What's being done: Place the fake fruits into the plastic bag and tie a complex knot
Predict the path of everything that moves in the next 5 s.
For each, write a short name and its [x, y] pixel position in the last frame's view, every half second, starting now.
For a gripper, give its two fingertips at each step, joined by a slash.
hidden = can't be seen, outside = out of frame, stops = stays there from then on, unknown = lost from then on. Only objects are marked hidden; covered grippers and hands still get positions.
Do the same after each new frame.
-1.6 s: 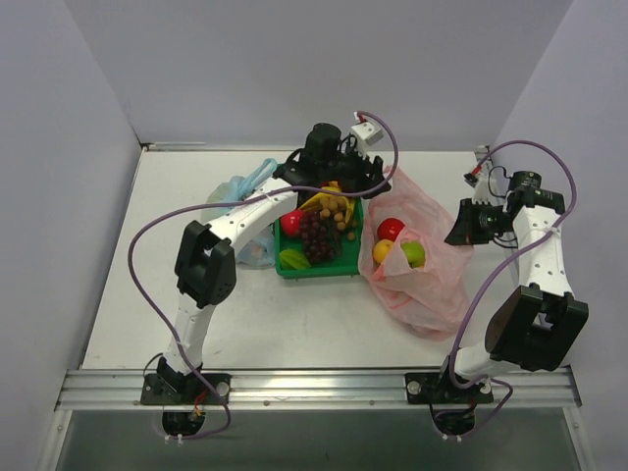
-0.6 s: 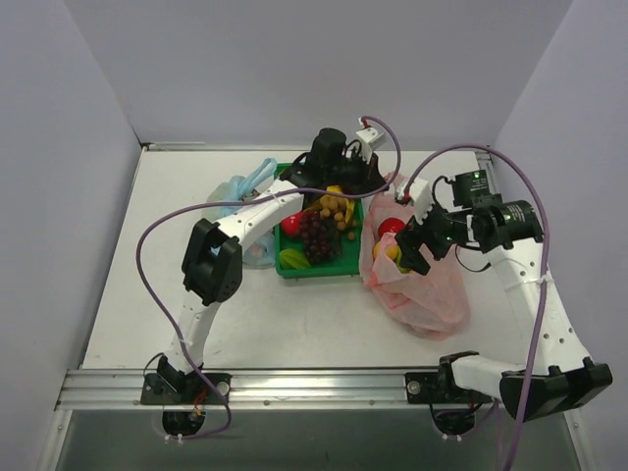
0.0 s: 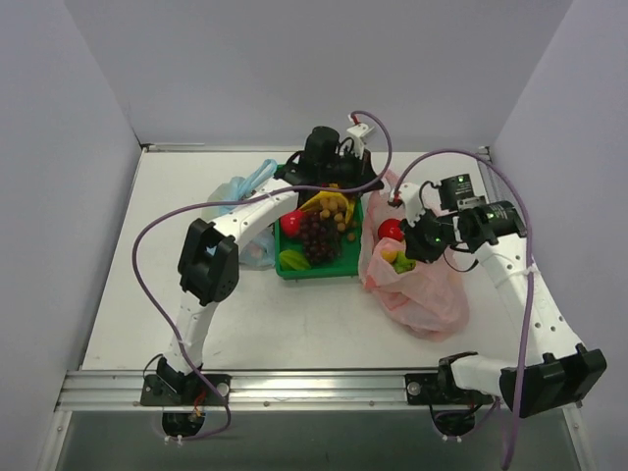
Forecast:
pink plastic bag: [412, 261] [384, 259] [355, 257] [339, 294] [341, 300] [342, 300] [343, 297] [341, 280] [341, 289] stops
red fake apple: [391, 231] hidden hidden hidden hidden [292, 310] hidden hidden [297, 290] [295, 296] [294, 296]
green fake fruit: [403, 261] hidden hidden hidden [316, 306] [318, 307] [320, 308] hidden [327, 289] [326, 295] [323, 297]
yellow-orange fake fruit: [387, 254] hidden hidden hidden hidden hidden [342, 315] hidden [351, 293] hidden hidden
robot's left gripper: [383, 185]/[383, 185] [350, 124]/[350, 124] [268, 139]/[268, 139] [242, 235]/[242, 235] [256, 247]/[256, 247] [260, 248]/[260, 248] [255, 237]/[255, 237] [235, 233]/[238, 235] [265, 175]/[283, 198] [352, 203]/[363, 228] [375, 226]/[375, 226]
robot's right gripper: [407, 255]/[409, 253] [464, 222]/[468, 220] [474, 197]/[477, 195] [407, 217]/[409, 215] [396, 241]/[420, 217] [373, 234]/[398, 201] [383, 226]/[385, 224] [420, 212]/[422, 212] [392, 227]/[394, 226] [390, 224]/[391, 223] [386, 227]/[388, 225]

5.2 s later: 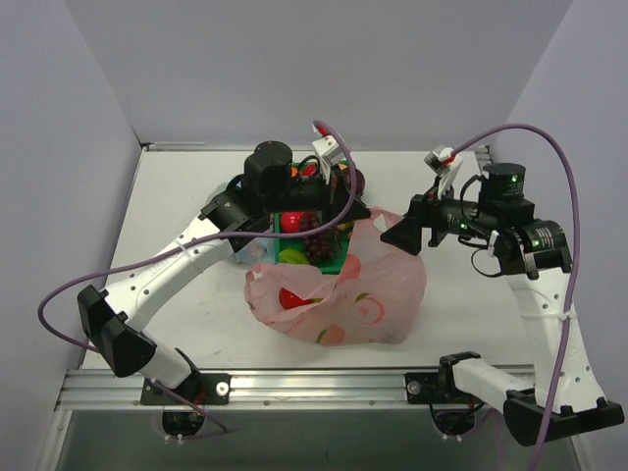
pink plastic bag: [343, 288] [343, 288] [340, 285] [343, 291] [346, 296] [353, 301] [360, 306] stops
robot's left gripper: [371, 212]/[371, 212] [376, 205]/[376, 205] [362, 187]/[369, 194] [264, 198]/[277, 224] [268, 238]/[281, 261] [302, 306]/[302, 306] [305, 364]/[305, 364] [296, 371]/[296, 371] [351, 346]/[323, 380] [324, 323]/[296, 356] [345, 337]/[313, 363]
robot's right gripper: [381, 236]/[398, 220] [360, 236]/[383, 221] [362, 233]/[364, 232] [372, 246]/[374, 245] [374, 253]/[376, 252] [381, 253]/[383, 252] [381, 260]/[384, 260] [385, 267]/[388, 267] [378, 247]/[380, 246] [372, 255]/[374, 254] [371, 257]/[373, 256]

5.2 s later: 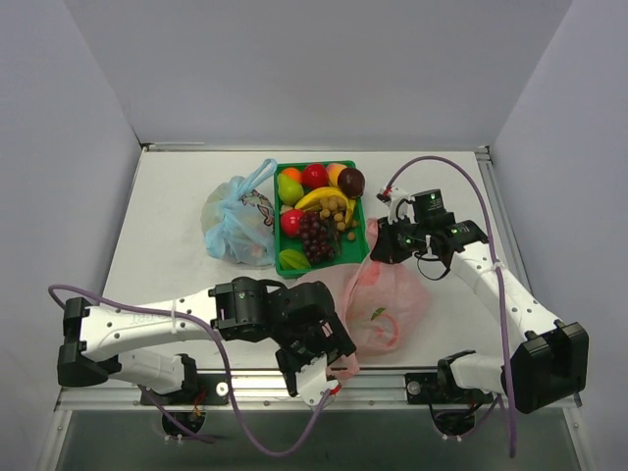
robot's left gripper: [346, 343]/[313, 368] [355, 337]/[327, 363] [349, 342]/[323, 373] [356, 335]/[333, 363] [351, 339]/[345, 346] [323, 380]/[323, 380] [317, 375]/[317, 375] [357, 346]/[357, 346] [362, 282]/[362, 282] [333, 288]/[333, 288] [337, 242]/[337, 242]
robot's right gripper: [371, 257]/[373, 256] [371, 257]/[373, 256] [372, 257]/[374, 256] [372, 259]/[374, 258] [372, 259]/[374, 258] [378, 256]/[380, 255] [374, 261]/[376, 261] [361, 249]/[362, 248] [353, 268]/[355, 266] [399, 243]/[401, 243] [374, 274]/[376, 271]

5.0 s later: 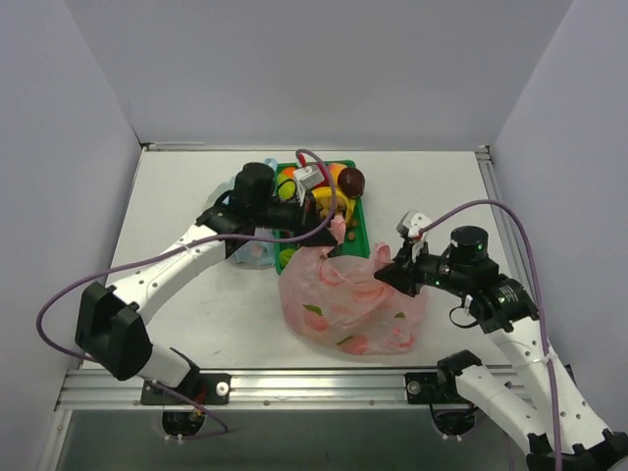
pink plastic bag: [350, 300] [350, 308] [350, 311] [349, 315] [351, 314] stops
robot's left gripper: [338, 242]/[338, 242] [387, 265]/[387, 265] [388, 289]/[388, 289] [390, 293]/[390, 293] [387, 270]/[387, 270] [347, 271]/[347, 271] [347, 289]/[347, 289] [357, 298]/[357, 298] [355, 285]/[355, 285] [358, 289]/[358, 289] [376, 286]/[376, 286]
robot's right gripper: [374, 274]/[376, 271] [337, 314]/[336, 310] [340, 345]/[338, 343] [350, 362]/[348, 360] [346, 328]/[345, 325] [360, 306]/[361, 302] [352, 289]/[353, 287] [352, 298]/[358, 280] [357, 307]/[366, 278] [372, 304]/[385, 272] [369, 302]/[372, 289]

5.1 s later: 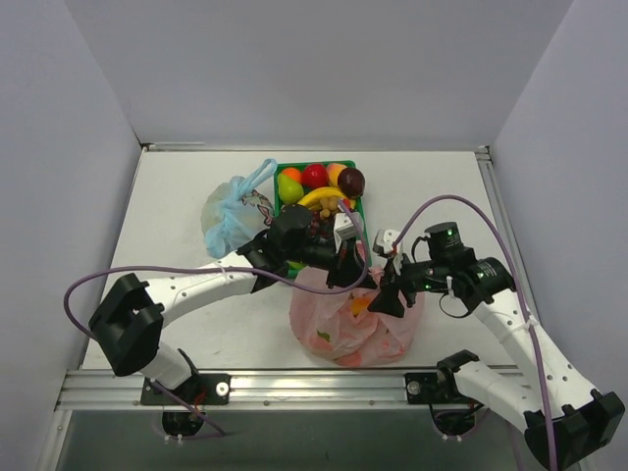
robot's left gripper: [378, 284]/[378, 284] [385, 279]/[385, 280] [381, 277]/[381, 289] [372, 268]/[373, 290] [365, 276]/[365, 277] [344, 262]/[345, 280] [357, 291]/[357, 293] [344, 258]/[346, 277] [355, 230]/[359, 249] [359, 247]/[360, 258] [362, 256]/[364, 266]
robot's right gripper: [368, 307]/[372, 288] [360, 304]/[367, 281] [356, 302]/[358, 289] [350, 302]/[352, 278] [361, 293]/[362, 287] [361, 294]/[363, 289] [360, 303]/[363, 290] [361, 297]/[361, 294] stops

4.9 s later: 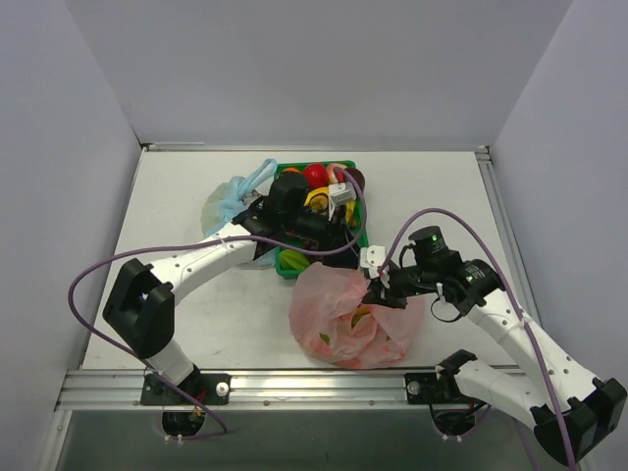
robot's left gripper: [362, 253]/[364, 266] [349, 262]/[349, 262] [353, 303]/[353, 303] [359, 316]/[359, 316] [344, 331]/[344, 331] [343, 331]/[343, 331] [343, 327]/[343, 327] [352, 325]/[352, 325] [347, 323]/[347, 323] [350, 322]/[350, 322] [351, 324]/[351, 324]
robot's right gripper: [362, 301]/[362, 297] [361, 288]/[361, 285] [353, 290]/[354, 288] [358, 294]/[359, 292] [359, 301]/[371, 279] [361, 311]/[371, 277] [371, 325]/[376, 289] [367, 301]/[368, 298] [368, 298]/[369, 295] [360, 309]/[369, 271] [360, 315]/[361, 278]

